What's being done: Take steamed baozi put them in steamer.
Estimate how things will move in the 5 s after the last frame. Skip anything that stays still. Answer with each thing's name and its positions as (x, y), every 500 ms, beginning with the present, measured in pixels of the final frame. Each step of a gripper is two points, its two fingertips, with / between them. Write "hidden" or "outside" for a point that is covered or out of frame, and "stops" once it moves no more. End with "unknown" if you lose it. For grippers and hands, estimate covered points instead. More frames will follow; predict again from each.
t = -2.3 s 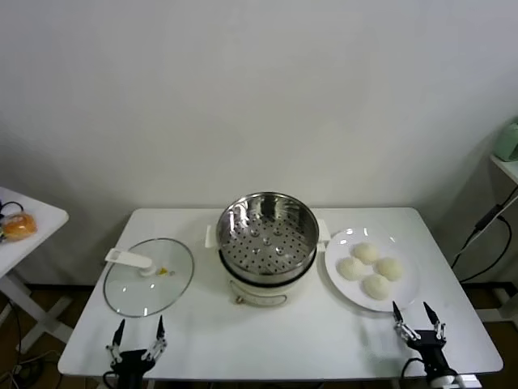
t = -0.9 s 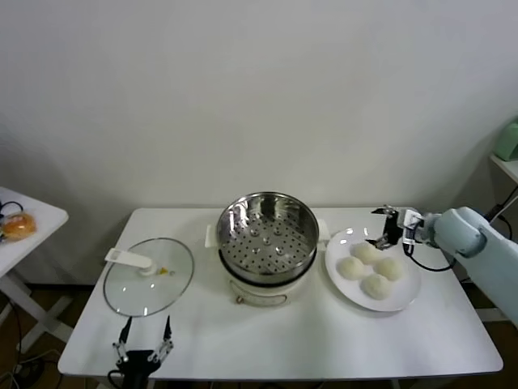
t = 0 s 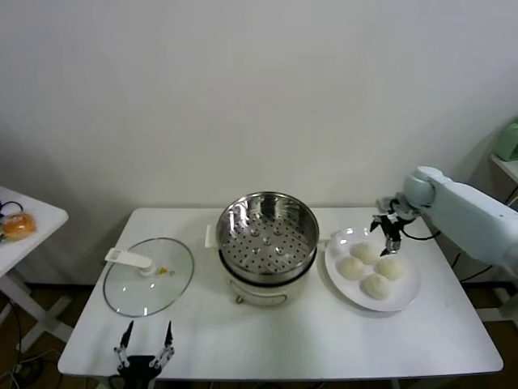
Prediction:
white baozi: (366, 253) (366, 253) (366, 252) (358, 236) (345, 209) (326, 201) (302, 206) (278, 211) (271, 215) stops
robot's left gripper: (133, 320)/(170, 320) (131, 323)/(168, 323) (129, 324)/(166, 324) (126, 326)/(163, 326) (124, 327)/(162, 327) (125, 328)/(162, 327) (125, 331)/(162, 330) (123, 331)/(161, 330) (122, 331)/(159, 330) stops
robot's right gripper: (372, 235)/(381, 259) (367, 241)/(376, 264) (363, 243)/(371, 263) (364, 237)/(371, 252) (346, 201)/(357, 215) (290, 186)/(308, 197) (261, 206)/(281, 211) (259, 211)/(279, 217) (257, 207)/(284, 216) (274, 194)/(301, 207) (329, 191)/(351, 213)

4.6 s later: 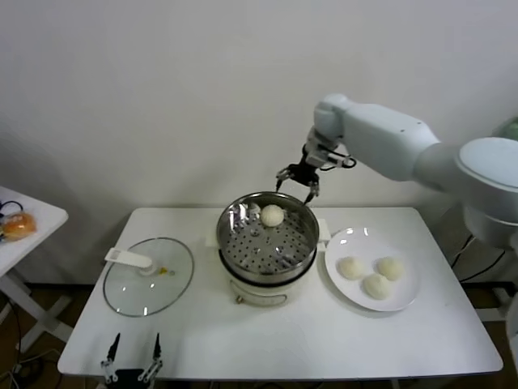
white baozi: (350, 268) (350, 268) (350, 268) (350, 268) (350, 268) (350, 259) (349, 236) (330, 207) (283, 216) (248, 228) (244, 238)
robot's right gripper: (283, 191)/(310, 205) (337, 198)/(356, 221) (353, 233)/(365, 259) (356, 248)/(367, 274) (350, 254)/(359, 279) (350, 258)/(357, 278) (354, 235)/(362, 256) (326, 196)/(335, 218) (269, 195)/(278, 218) (246, 219)/(254, 240) (242, 227)/(250, 248)

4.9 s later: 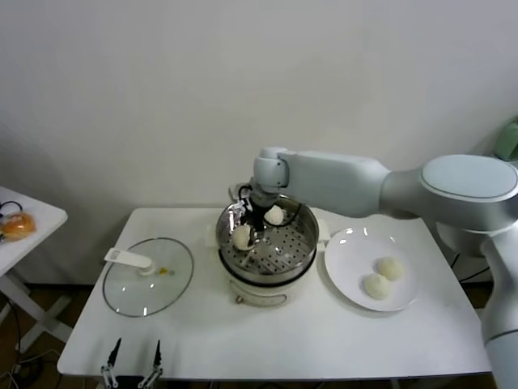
white baozi: (376, 286) (376, 286) (376, 286) (376, 286) (376, 285) (375, 282) (373, 279) (363, 237) (318, 216) (278, 241) (263, 259)
robot's right gripper: (242, 227)/(250, 248) (244, 223)/(253, 249) (307, 207)/(320, 233) (365, 240)/(379, 267) (374, 266)/(388, 293) (369, 272)/(381, 298) (368, 273)/(377, 292) (359, 232)/(372, 249) (309, 209)/(330, 223) (266, 238)/(289, 244) (252, 258)/(274, 261)

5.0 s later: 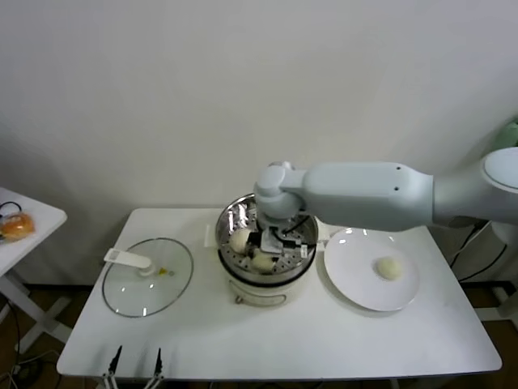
white baozi: (389, 268) (389, 268) (389, 268) (389, 268) (389, 268) (389, 268) (390, 267) (391, 265) (374, 228) (325, 212) (308, 227)
robot's right gripper: (252, 258)/(274, 261) (247, 257)/(276, 261) (282, 225)/(313, 236) (347, 217)/(371, 239) (379, 237)/(396, 262) (384, 252)/(398, 276) (387, 256)/(399, 280) (389, 255)/(400, 276) (373, 220)/(384, 241) (325, 201)/(337, 225) (298, 211)/(309, 235)

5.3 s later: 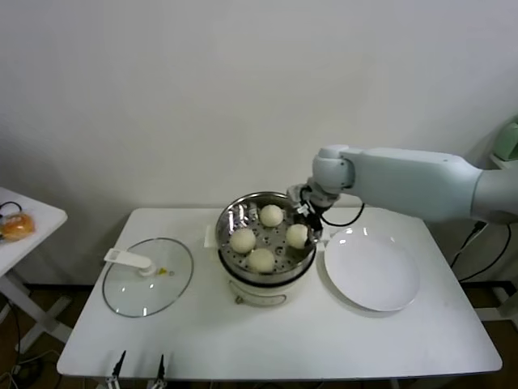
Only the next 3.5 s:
robot's left gripper: (126, 350)/(163, 353) (125, 350)/(162, 353) (122, 349)/(159, 352) (122, 345)/(160, 349) (124, 343)/(161, 346) (125, 341)/(163, 344) stops
robot's right gripper: (296, 223)/(307, 246) (291, 225)/(302, 249) (293, 207)/(303, 235) (295, 181)/(289, 212) (324, 185)/(305, 212) (348, 259)/(322, 279) (365, 318)/(336, 332) (371, 330)/(341, 341)

